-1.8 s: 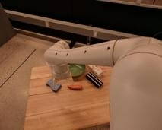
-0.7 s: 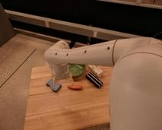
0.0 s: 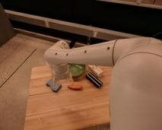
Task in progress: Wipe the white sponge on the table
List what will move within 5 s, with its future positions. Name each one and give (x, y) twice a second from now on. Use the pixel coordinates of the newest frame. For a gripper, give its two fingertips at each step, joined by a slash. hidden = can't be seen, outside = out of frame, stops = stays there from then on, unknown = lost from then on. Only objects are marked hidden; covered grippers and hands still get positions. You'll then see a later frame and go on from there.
robot's right gripper: (56, 86)/(72, 84) (56, 86)/(72, 84) (50, 81)/(65, 75) (45, 78)/(57, 67) (46, 75)/(58, 65) (43, 71)/(54, 62) (44, 81)/(53, 72) (48, 85)/(57, 76) (42, 80)/(51, 70) (44, 82)/(52, 71) (42, 84)/(50, 74)

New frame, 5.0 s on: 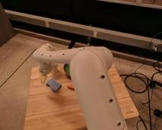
blue-grey sponge: (54, 85) (54, 85) (55, 86) (56, 86) (56, 87) (60, 85) (63, 83) hidden hidden hidden hidden
robot's right gripper: (42, 84)/(50, 74) (44, 88)/(51, 78) (48, 90)/(55, 80) (52, 88)/(55, 84) (55, 87)/(56, 87) (61, 88)/(62, 87) (63, 81)/(64, 80) (60, 77)/(60, 77) (52, 77)/(53, 76) (52, 77)/(53, 76) (55, 83)/(55, 83)

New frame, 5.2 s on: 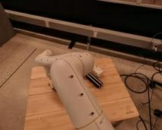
blue-grey sponge: hidden hidden hidden hidden hidden (51, 90) (56, 96) hidden hidden hidden hidden
orange carrot: hidden hidden hidden (75, 86) hidden hidden hidden hidden (84, 82) stops
robot's right gripper: (57, 84)/(58, 84) (65, 83)/(66, 82) (65, 76)/(65, 76) (55, 77)/(56, 76) (51, 83)/(51, 82) (52, 90)/(52, 89) (60, 94)/(61, 93) (70, 84)/(71, 83) (68, 77)/(68, 76) (61, 79)/(63, 76) (59, 81)/(65, 74)

